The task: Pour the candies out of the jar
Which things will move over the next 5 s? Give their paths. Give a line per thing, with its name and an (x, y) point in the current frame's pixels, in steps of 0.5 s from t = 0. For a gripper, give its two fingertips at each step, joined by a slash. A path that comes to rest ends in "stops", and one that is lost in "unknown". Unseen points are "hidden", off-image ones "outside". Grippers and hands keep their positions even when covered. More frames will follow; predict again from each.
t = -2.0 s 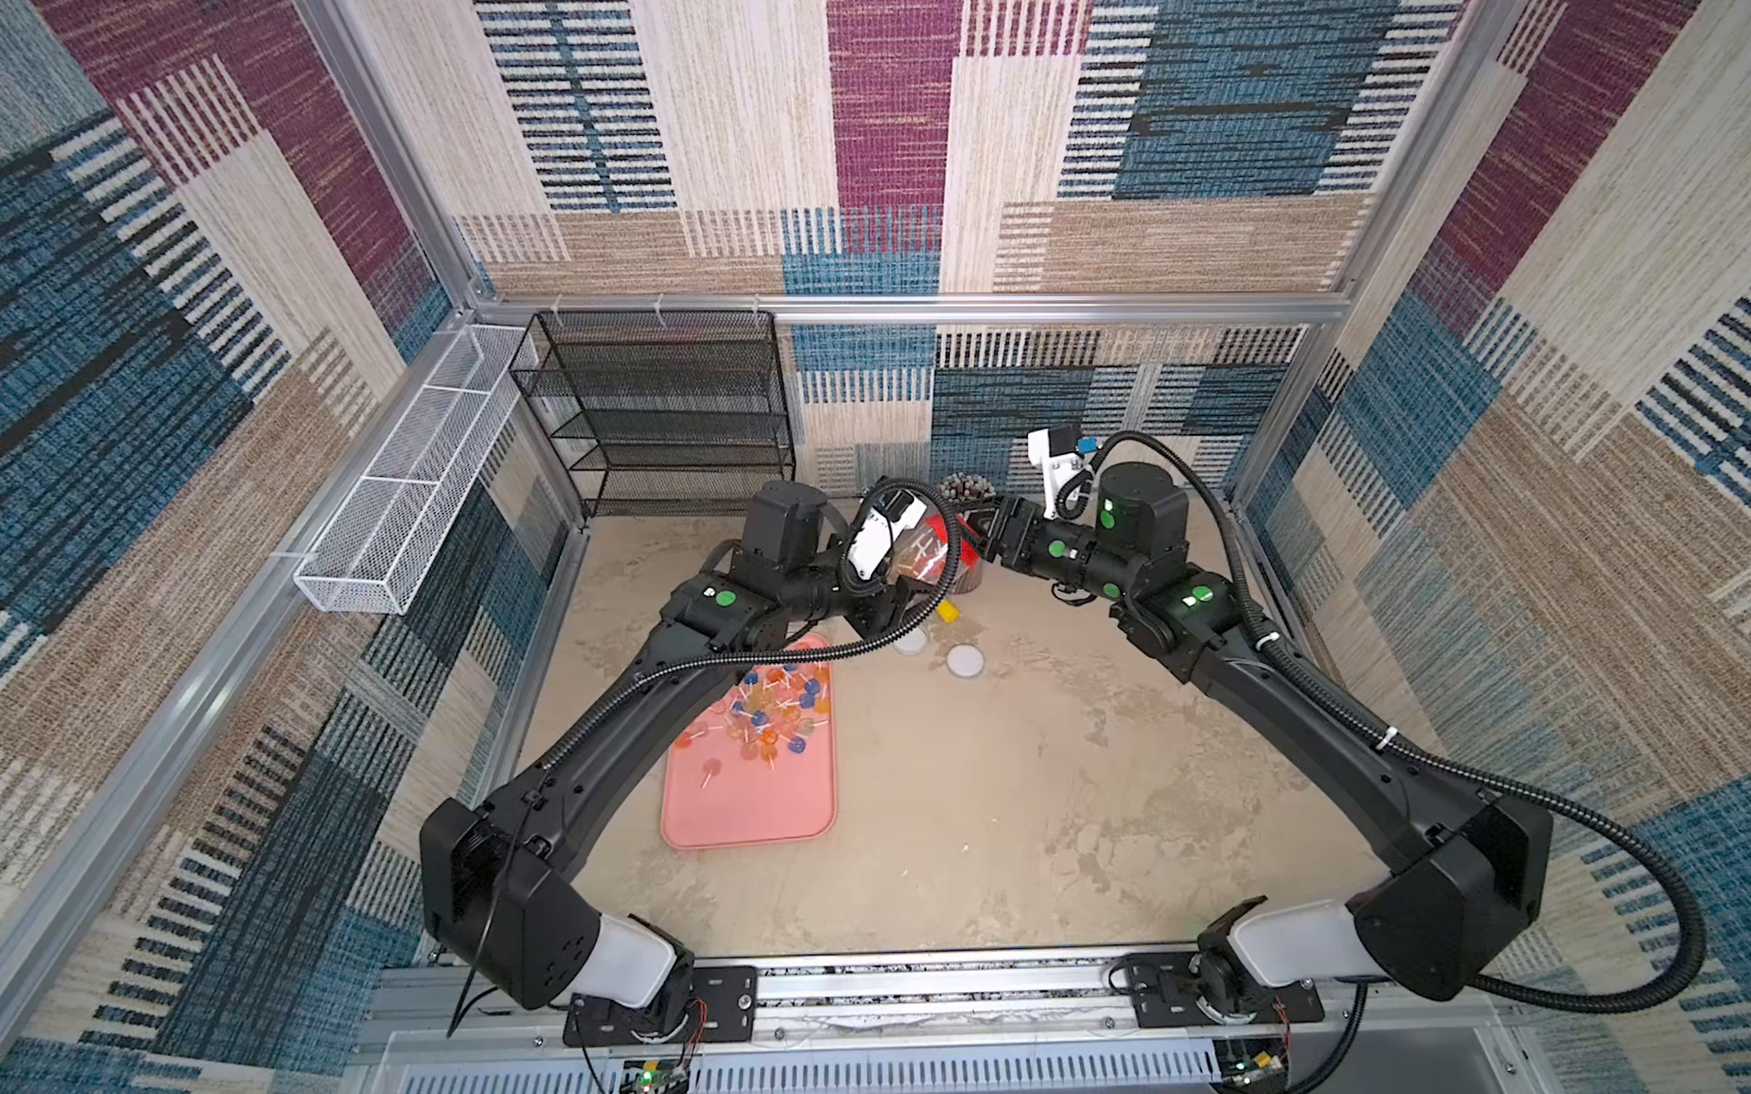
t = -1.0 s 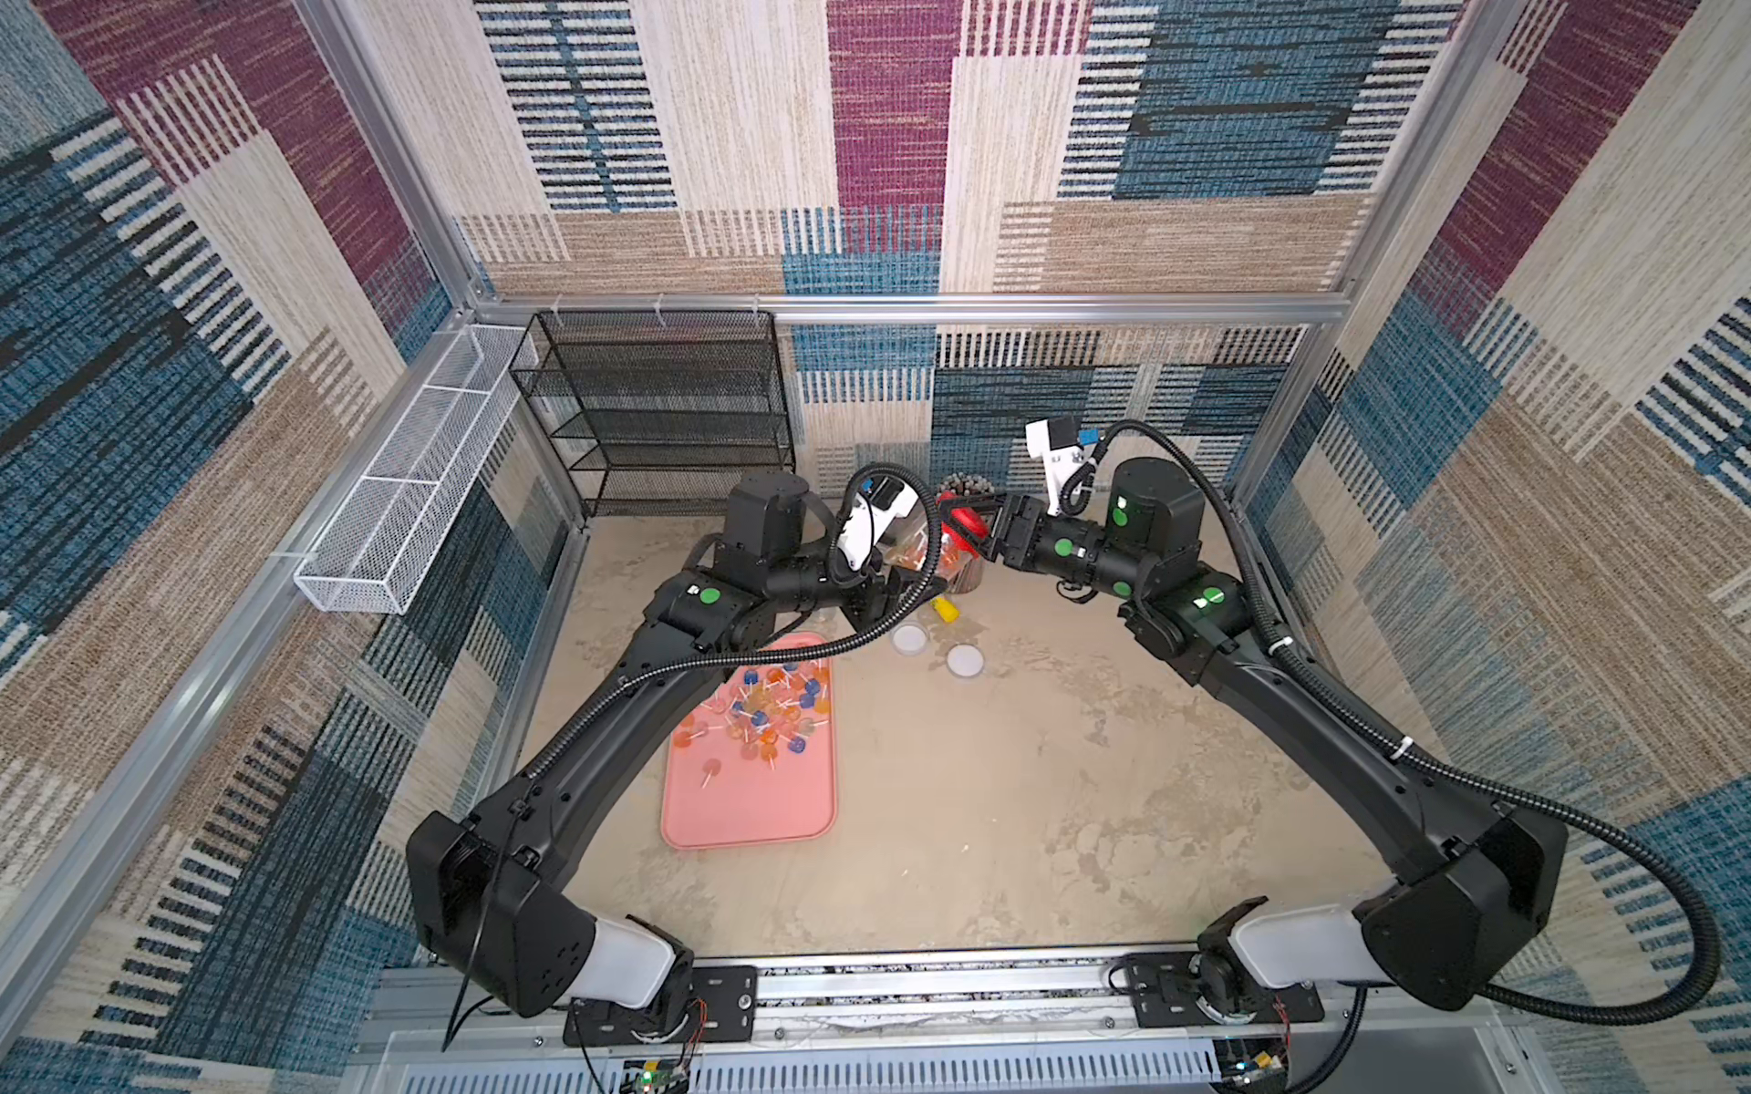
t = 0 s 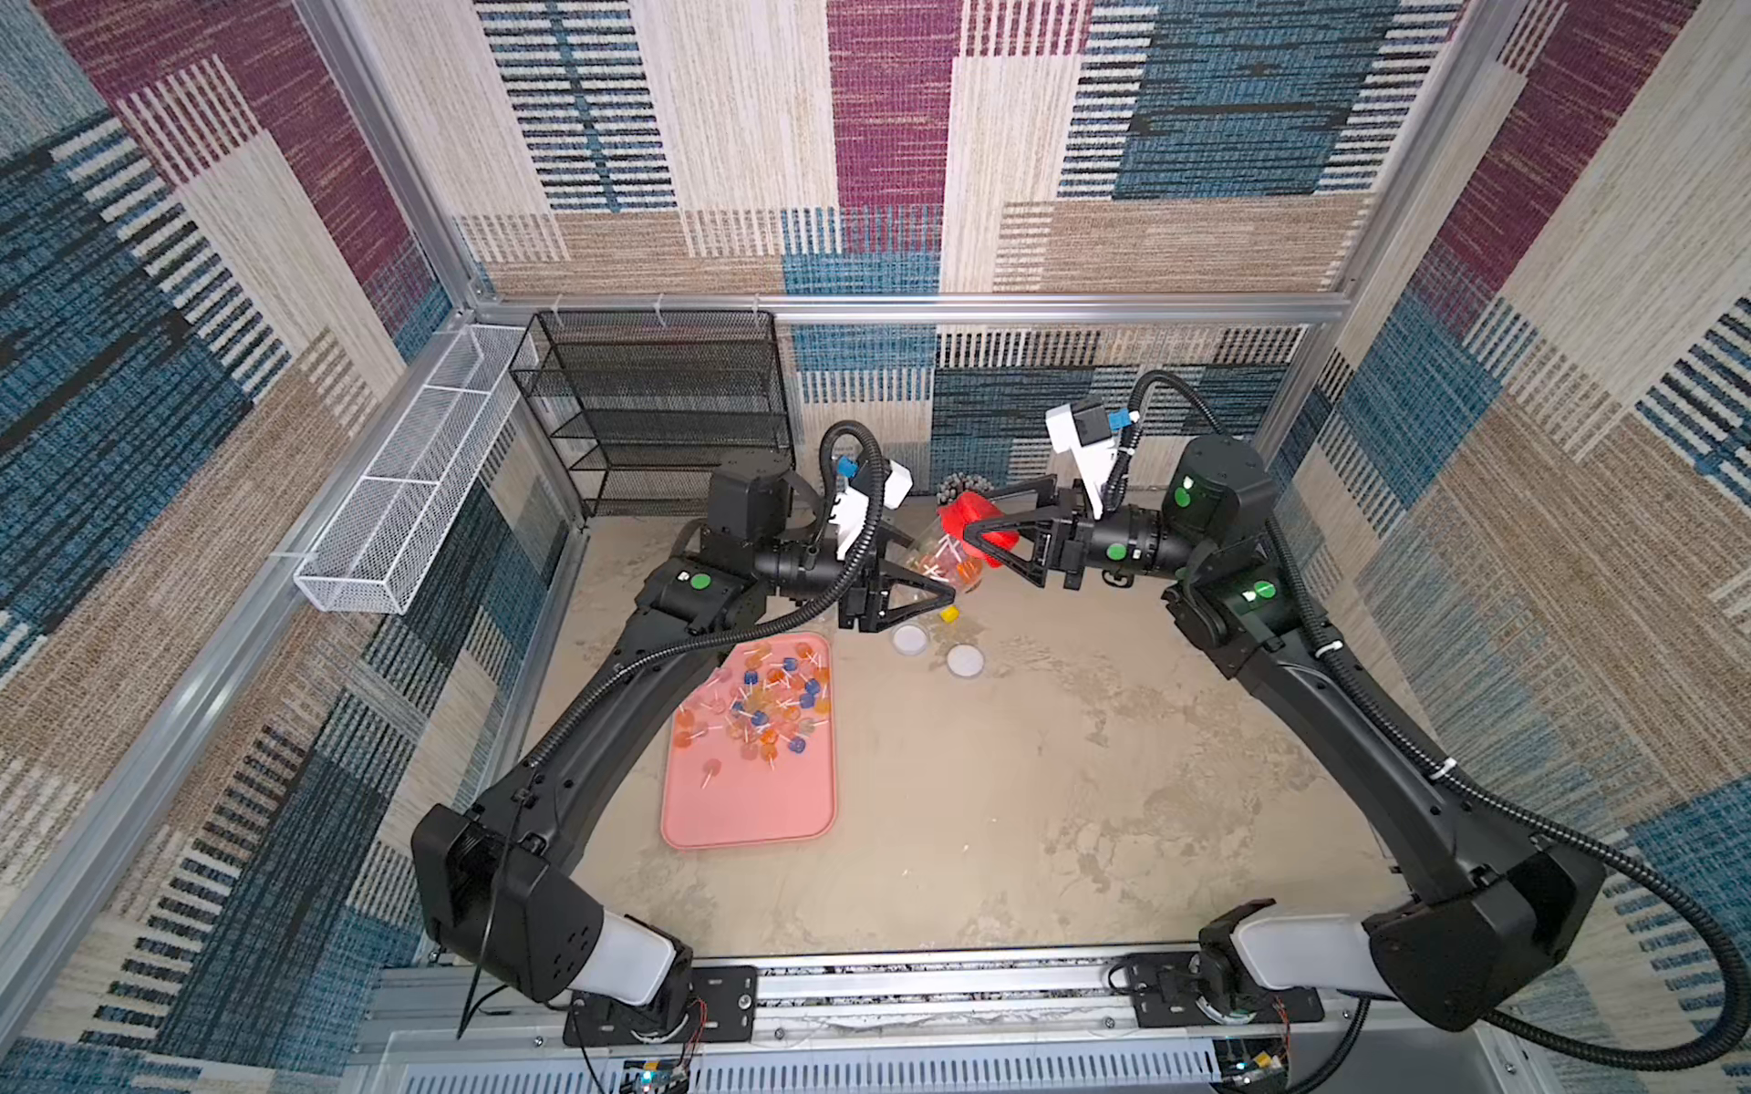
clear plastic jar: (949, 558) (949, 558) (947, 558) (937, 579) (931, 588) (899, 607) (847, 639) (802, 689) (762, 728) (737, 730) (723, 735)
red jar lid: (977, 522) (977, 520) (993, 511) (1022, 593) (1046, 644) (1054, 661) stops
colorful lollipop candies: (947, 566) (947, 566) (944, 566) (934, 590) (929, 599) (896, 616) (844, 644) hidden hidden (733, 733) (733, 745)
robot's left gripper: (943, 562)/(952, 594) (942, 560)/(951, 592) (940, 565)/(949, 598) (913, 603)/(931, 633) (906, 602)/(926, 632) (896, 610)/(919, 638) (844, 641)/(873, 666) (771, 686)/(809, 701) (740, 755)/(783, 755) (734, 738)/(777, 737) (715, 747)/(762, 748)
robot's right gripper: (964, 532)/(970, 506) (969, 524)/(975, 499) (984, 518)/(990, 491) (1002, 587)/(1031, 577) (1037, 640)/(1077, 642) (1033, 646)/(1078, 651) (1026, 572)/(1088, 582) (1026, 562)/(1086, 574) (1001, 592)/(1057, 602) stops

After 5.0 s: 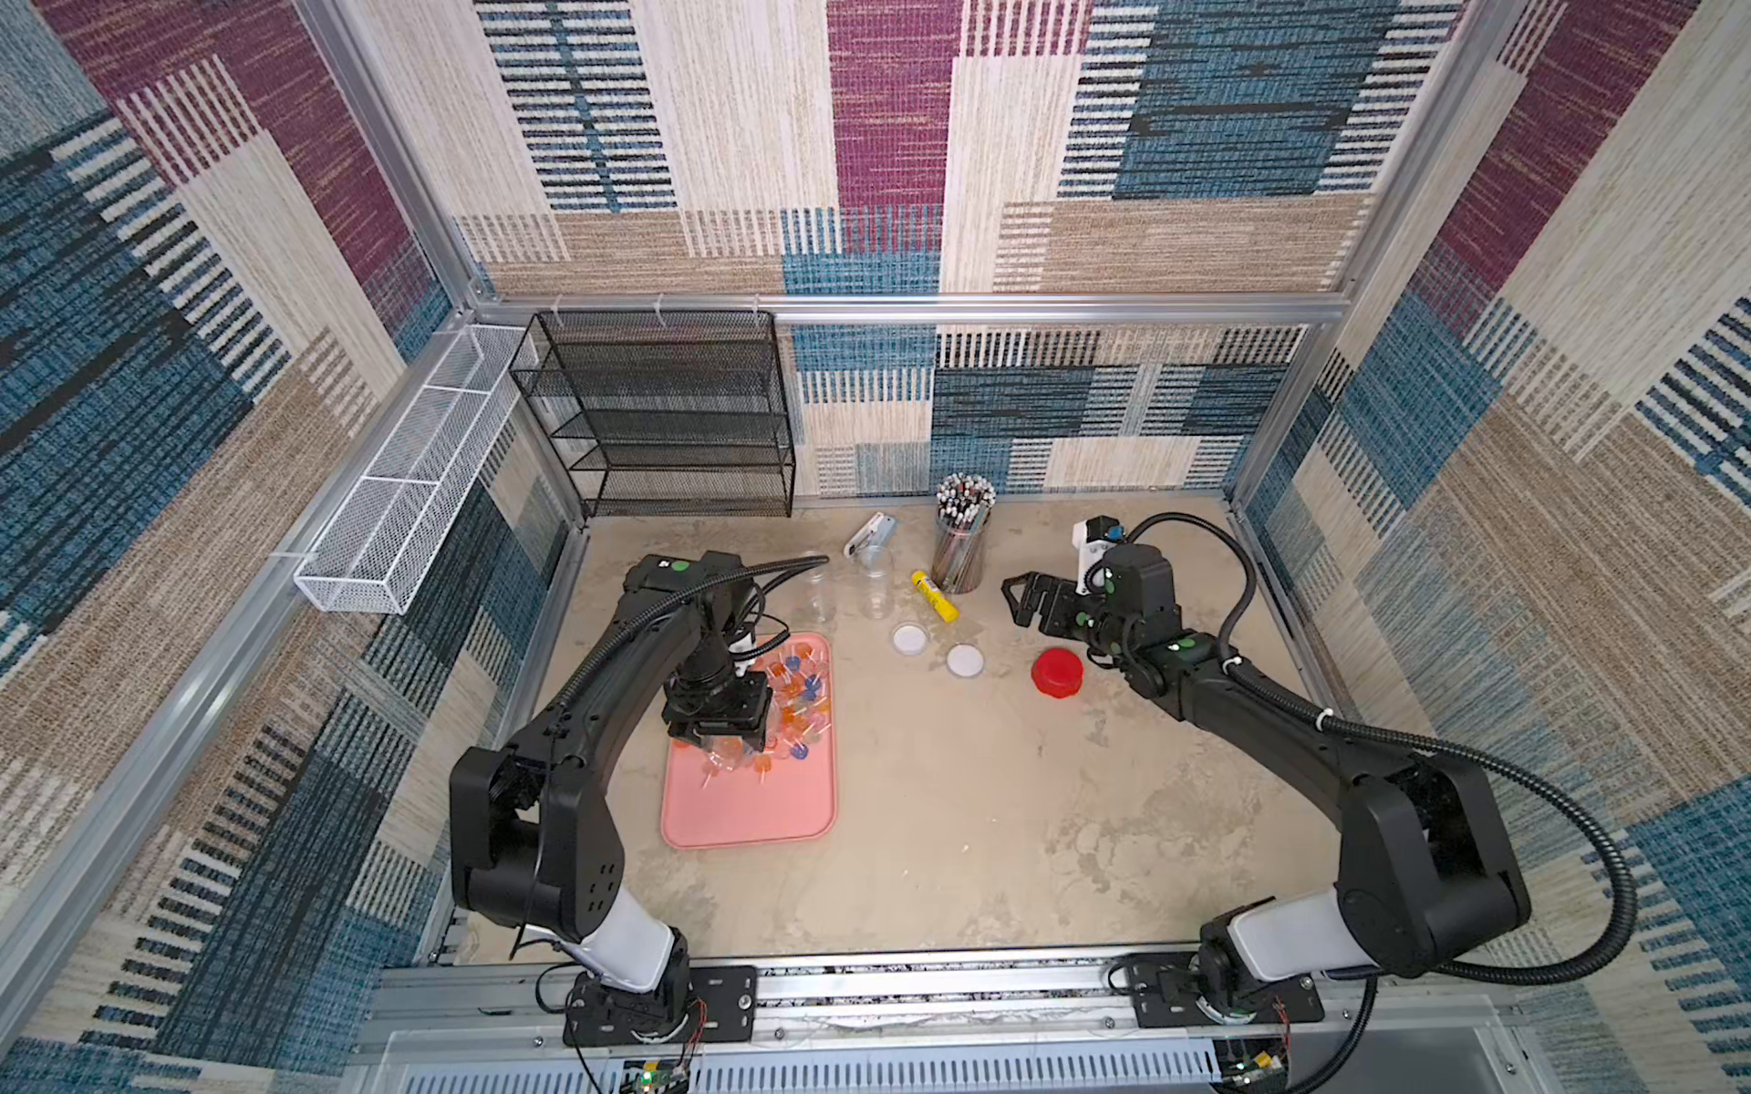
clear plastic jar: (722, 736) (722, 736) (725, 729) (728, 719) (763, 680) (871, 591) (928, 586) (940, 600) (941, 602) (941, 602) (969, 604)
robot's left gripper: (714, 748)/(761, 749) (713, 743)/(760, 745) (714, 735)/(760, 739) (713, 736)/(759, 742) (736, 694)/(781, 698) (842, 612)/(875, 619) (906, 617)/(931, 632) (924, 629)/(948, 645) (930, 627)/(953, 644) (916, 623)/(957, 652) (814, 638)/(873, 660)
robot's right gripper: (1004, 585)/(1059, 596) (1003, 583)/(1057, 596) (1006, 580)/(1059, 594) (1005, 576)/(1058, 591) (995, 565)/(1046, 575) (975, 565)/(1010, 561) (966, 586)/(981, 581) (958, 591)/(966, 586) (953, 593)/(958, 592) (953, 593)/(958, 590) (972, 589)/(996, 588)

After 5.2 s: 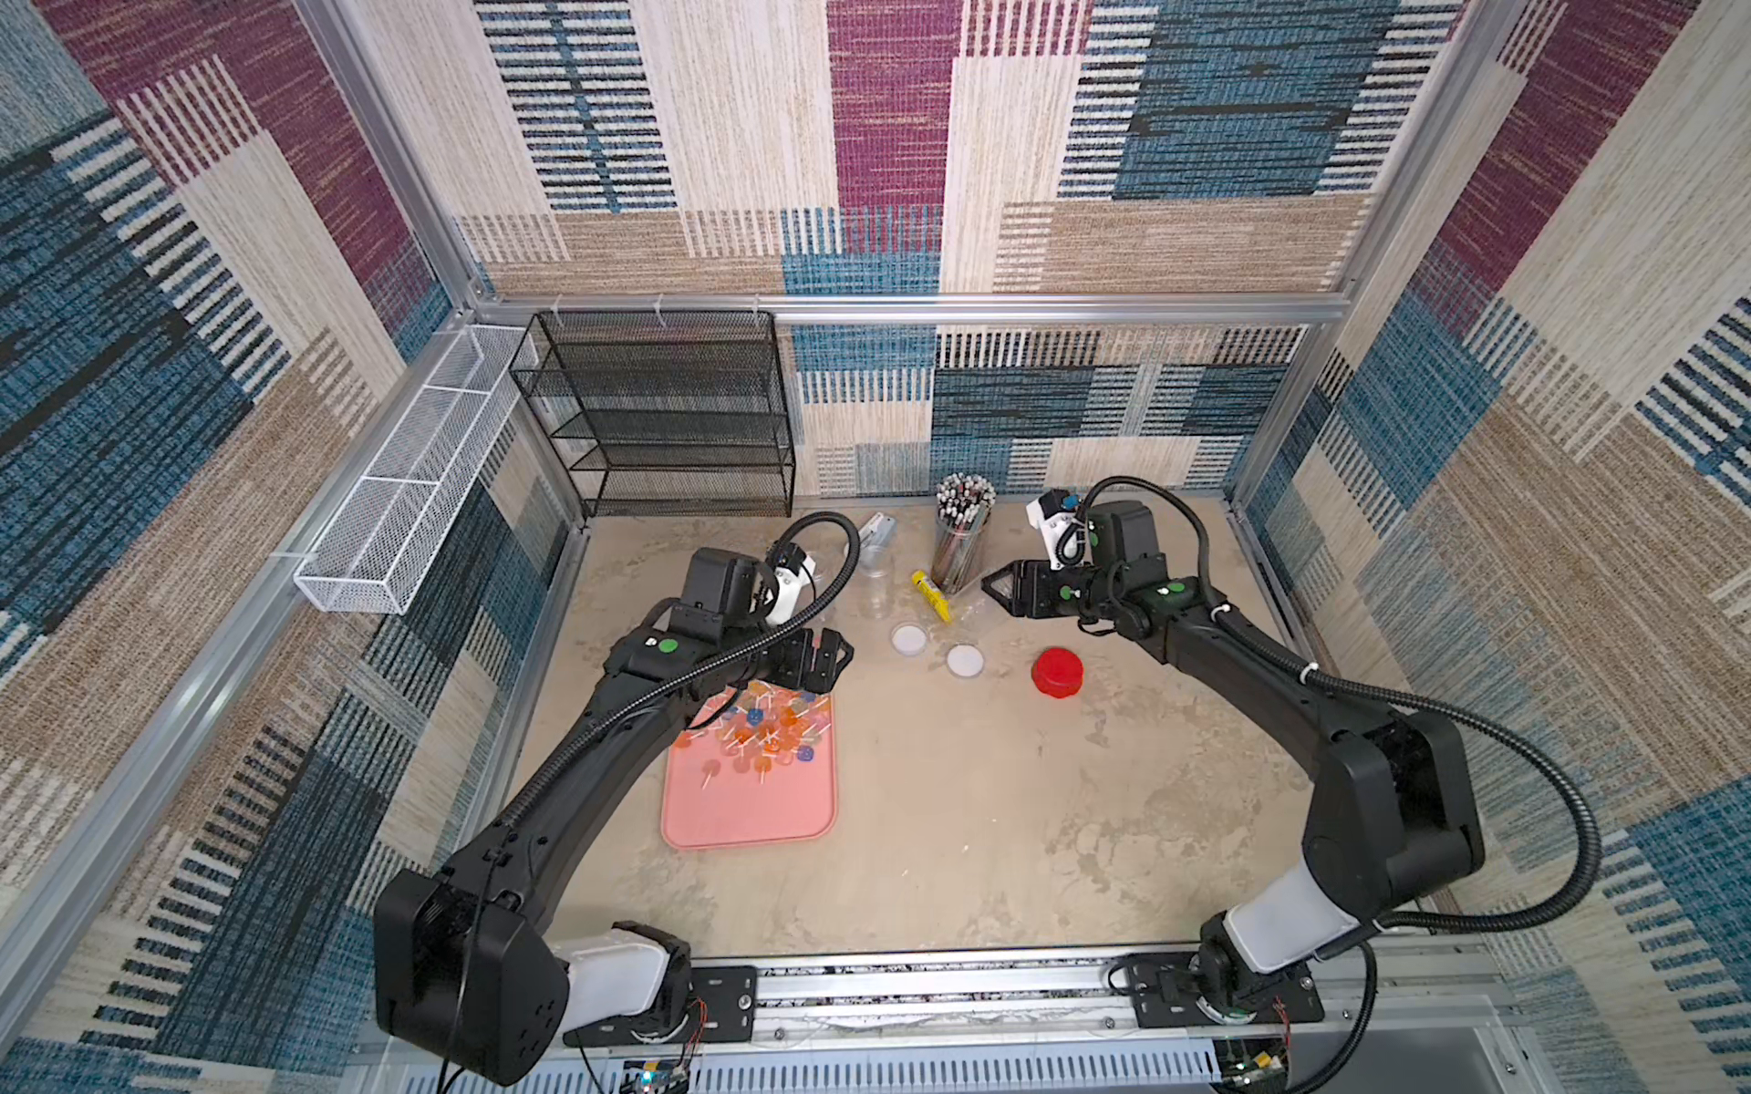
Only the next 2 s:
robot's left gripper: (787, 638)/(851, 654) (776, 632)/(842, 645) (775, 635)/(841, 644) (642, 655)/(716, 640) (633, 676)/(702, 669)
robot's right gripper: (985, 583)/(1017, 582) (1005, 585)/(1044, 580) (988, 599)/(1045, 587) (1069, 578)/(1136, 581) (1116, 628)/(1184, 634)

